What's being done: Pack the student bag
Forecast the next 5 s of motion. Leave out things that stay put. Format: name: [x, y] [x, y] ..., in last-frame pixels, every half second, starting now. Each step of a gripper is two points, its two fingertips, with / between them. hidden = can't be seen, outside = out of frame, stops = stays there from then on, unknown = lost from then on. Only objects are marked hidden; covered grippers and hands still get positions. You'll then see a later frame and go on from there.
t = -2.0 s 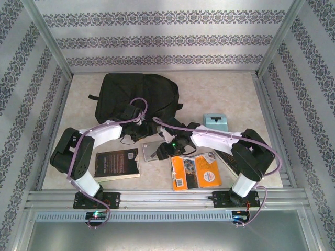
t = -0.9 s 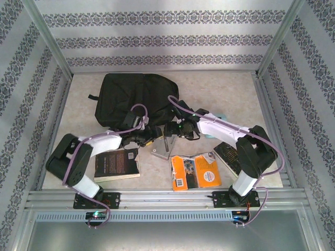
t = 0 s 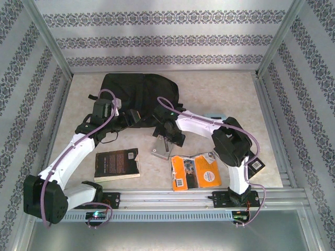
small grey book: [164, 144] [164, 144] [163, 138] [164, 131] [165, 124] [164, 120] [163, 118] [164, 120] [165, 123] stops
robot's left gripper: [128, 122]/[139, 117] [130, 122]/[140, 117] [130, 123]/[140, 117] [146, 135]/[155, 130] [154, 130]/[160, 125] [158, 126]/[162, 122] [158, 124]/[160, 123] [156, 128]/[157, 126] [158, 133]/[159, 131] stops
robot's right gripper: [160, 137]/[176, 144] [159, 138]/[175, 144] [160, 135]/[173, 139] [161, 121]/[175, 126] [163, 113]/[175, 122] [160, 108]/[169, 120] [162, 103]/[174, 117] [175, 110]/[187, 114] [168, 119]/[172, 122] [170, 124]/[172, 127] [171, 123]/[172, 126]

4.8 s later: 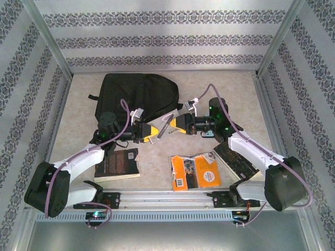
small grey book: [165, 125] [166, 124] [188, 121] [203, 127] [204, 129] [204, 130] [206, 129] [210, 128] stops
black backpack: [137, 100] [137, 100] [137, 100] [137, 100] [137, 100] [137, 101] [137, 104] [138, 108] stops
robot's left gripper: [158, 134]/[158, 132] [157, 136]/[158, 131] [143, 110]/[153, 108] [157, 95]/[170, 97] [167, 98]/[178, 101] [172, 100]/[172, 101] [169, 114]/[169, 114] [164, 114]/[172, 116] [160, 102]/[173, 105] [165, 115]/[174, 118] [165, 118]/[172, 121]
robot's right gripper: [171, 124]/[172, 127] [173, 122]/[174, 124] [194, 121]/[197, 123] [206, 128]/[210, 130] [207, 129]/[211, 131] [206, 130]/[210, 133] [210, 128]/[215, 130] stops

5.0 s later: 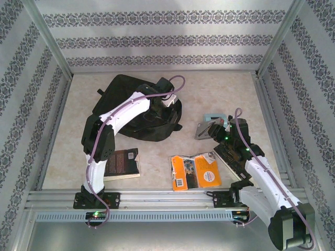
small grey book: [209, 129] [208, 129] [204, 126] [189, 111] [174, 103] [167, 99] [167, 100] [163, 105] [155, 108] [147, 107] [140, 106]
robot's left gripper: [165, 118]/[173, 121] [166, 119]/[171, 121] [166, 114]/[166, 114] [157, 105]/[158, 105] [152, 104]/[163, 106] [153, 93]/[163, 94] [152, 93]/[153, 93] [141, 81]/[142, 81] [142, 80]/[143, 80] [138, 75]/[138, 75] [144, 81]/[144, 81]
robot's right gripper: [211, 129]/[216, 132] [210, 129]/[215, 132] [208, 127]/[213, 130] [192, 111]/[196, 114] [175, 99]/[178, 103] [172, 97]/[174, 101] [172, 98]/[174, 101] [172, 105]/[175, 108] [150, 97]/[153, 101] [135, 91]/[141, 99] [146, 92]/[158, 96]

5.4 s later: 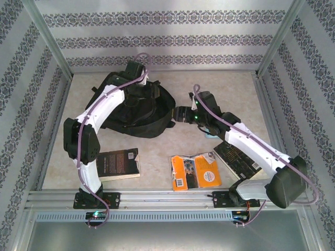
light blue calculator: [216, 126] [216, 126] [216, 126] [216, 126] [212, 125] [207, 125] [201, 125] [196, 124] [195, 122] [193, 119] [191, 116]
orange book: [195, 172] [195, 172] [187, 166] stops
robot's left gripper: [148, 95]/[156, 94] [148, 96]/[159, 95] [148, 98]/[159, 98] [181, 117]/[192, 118] [190, 121]/[200, 120] [184, 121]/[194, 121] [180, 117]/[189, 117] [185, 120]/[190, 119] [184, 118]/[189, 117] [179, 114]/[189, 114] [166, 108]/[179, 121]
robot's right gripper: [175, 113]/[188, 114] [191, 164]/[192, 163] [179, 149]/[184, 149] [213, 112]/[228, 121] [209, 111]/[221, 121] [198, 116]/[208, 127] [202, 117]/[212, 127] [200, 118]/[207, 126] [201, 118]/[204, 122] [202, 115]/[203, 117] [201, 110]/[202, 113]

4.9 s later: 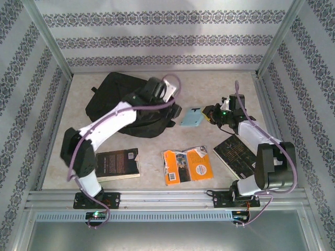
light blue calculator: [192, 117] [184, 112] [185, 111] [183, 110] [173, 110] [169, 112] [173, 112] [187, 113] [201, 116] [210, 118] [201, 116]
robot's left gripper: [166, 102]/[179, 110] [176, 109]/[184, 127] [181, 108]/[185, 115] [181, 113]/[183, 115] [163, 104]/[166, 105] [165, 108]/[166, 107] [161, 110]/[165, 108] [149, 97]/[164, 100] [156, 105]/[170, 114] [159, 109]/[164, 113] [160, 106]/[160, 107]
robot's right gripper: [202, 112]/[203, 114] [193, 108]/[194, 110] [191, 107]/[191, 109] [190, 100]/[194, 110] [196, 103]/[202, 109] [181, 112]/[186, 115] [180, 112]/[180, 112] [206, 114]/[207, 115] [219, 119]/[219, 120] [219, 121]/[220, 122] [213, 121]/[213, 121]

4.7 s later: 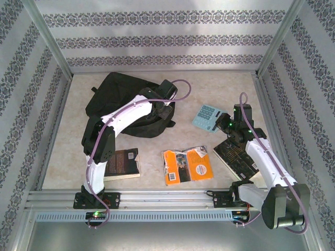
black backpack: [131, 105] [132, 107] [139, 112] [139, 110] [140, 107] [141, 108] stops
light blue calculator: [209, 118] [193, 114] [170, 112] [146, 113] hidden hidden hidden hidden hidden hidden hidden
black book with gold text: [239, 158] [239, 158] [239, 158] [239, 158] [239, 158] [239, 158] [239, 158] [239, 158] [238, 158] [233, 155] [219, 144]
robot's left gripper: [161, 111]/[162, 111] [151, 96]/[151, 96] [142, 91]/[142, 91] [145, 88]/[146, 88] [150, 84]/[150, 84] [140, 81]/[140, 82] [143, 87]/[144, 87] [158, 103]/[161, 103] [162, 104]/[175, 109] [162, 105]/[175, 111] [165, 108]/[177, 113]
robot's right gripper: [219, 121]/[219, 122] [204, 115]/[204, 116] [181, 113]/[182, 113] [154, 106]/[154, 107] [131, 106]/[134, 110] [139, 104]/[146, 111] [158, 100]/[166, 104] [189, 109]/[206, 113] [226, 133]/[241, 146] [220, 143]/[232, 157] [206, 123]/[217, 137]

